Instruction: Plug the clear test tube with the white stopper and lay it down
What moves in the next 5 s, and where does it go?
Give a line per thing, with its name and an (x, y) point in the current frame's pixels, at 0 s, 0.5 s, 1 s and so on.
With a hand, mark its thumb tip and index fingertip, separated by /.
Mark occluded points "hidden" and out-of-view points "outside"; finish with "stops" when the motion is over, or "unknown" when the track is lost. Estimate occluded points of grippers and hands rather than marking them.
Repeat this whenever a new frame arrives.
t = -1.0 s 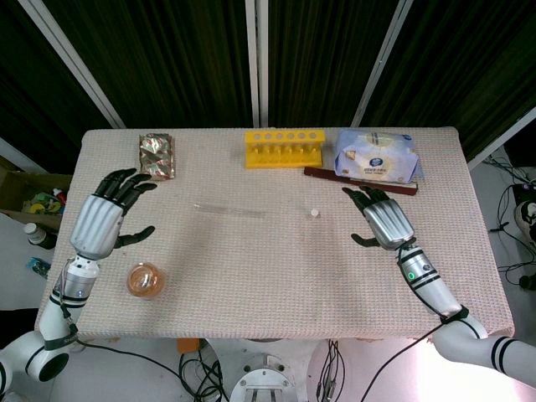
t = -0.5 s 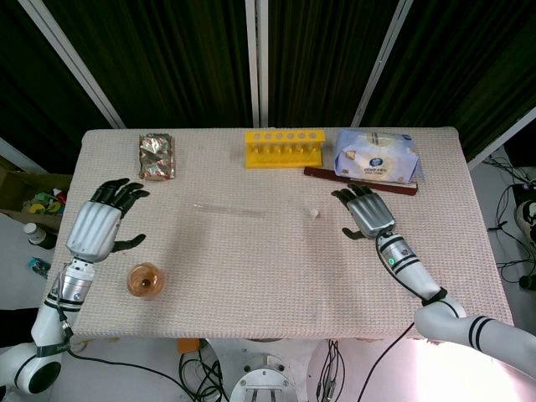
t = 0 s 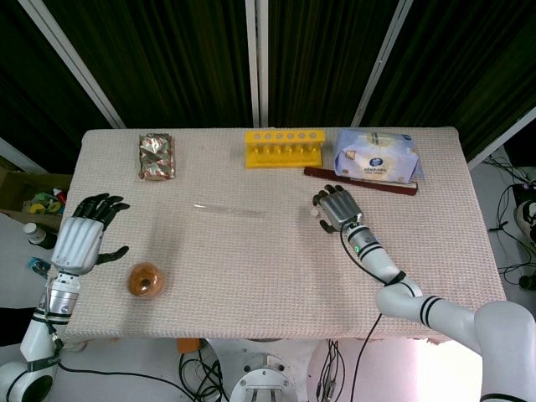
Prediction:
clear test tube: (229, 210) (229, 210) (229, 210) (229, 210) (229, 210) (229, 210) (229, 210) (229, 209) (232, 208) (238, 213) (264, 222)
white stopper: (315, 213) (315, 213) (314, 212) (316, 209) (338, 202) (384, 199) (380, 203) (380, 203) (380, 205) (363, 207) (323, 210)
left robot hand: (128, 248)/(129, 206) (126, 247)/(126, 205) (127, 245)/(128, 204) (134, 244)/(136, 204) (172, 237)/(179, 200) (229, 224)/(240, 196) (242, 218)/(247, 203) (240, 215)/(243, 204) (240, 212)/(242, 202) (252, 217)/(254, 207) (273, 228)/(274, 218)
right robot hand: (321, 221)/(315, 204) (316, 219)/(311, 206) (316, 217)/(313, 208) (316, 214)/(314, 205) (338, 207)/(337, 197) (384, 203)/(384, 193) (380, 208)/(379, 199) (380, 209)/(379, 199) (380, 210)/(379, 201) (364, 212)/(362, 202) (327, 215)/(323, 204)

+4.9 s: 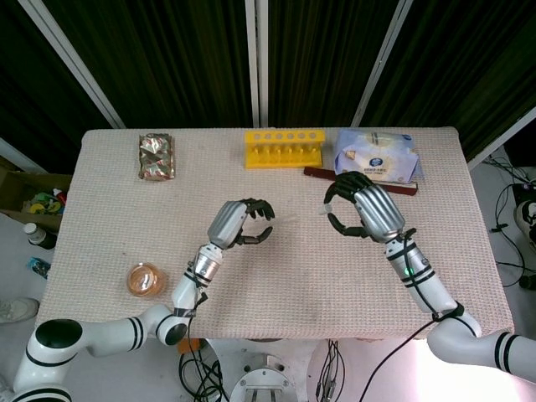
clear test tube: (261, 222) (272, 223) (274, 222) (271, 221) (269, 220) (268, 220) (267, 219) (240, 218) stops
white stopper: (326, 209) (314, 214) (308, 215) (304, 213) (303, 213) (302, 215) (301, 216) (273, 219) (270, 225) stops
left robot hand: (271, 228)/(273, 218) (278, 227)/(279, 217) (281, 227)/(282, 217) (282, 225)/(283, 216) (280, 224)/(281, 215) (278, 224)/(280, 214) (276, 225)/(278, 214) (246, 222)/(250, 212) (211, 212)/(216, 190) (139, 222)/(139, 191) (64, 247)/(54, 212)
right robot hand: (329, 214)/(326, 203) (318, 219)/(314, 208) (312, 219)/(308, 209) (308, 218)/(303, 207) (305, 218)/(301, 208) (305, 224)/(301, 208) (313, 229)/(307, 193) (374, 226)/(381, 184) (405, 229)/(411, 193) (434, 240)/(441, 206) (449, 254)/(457, 216)

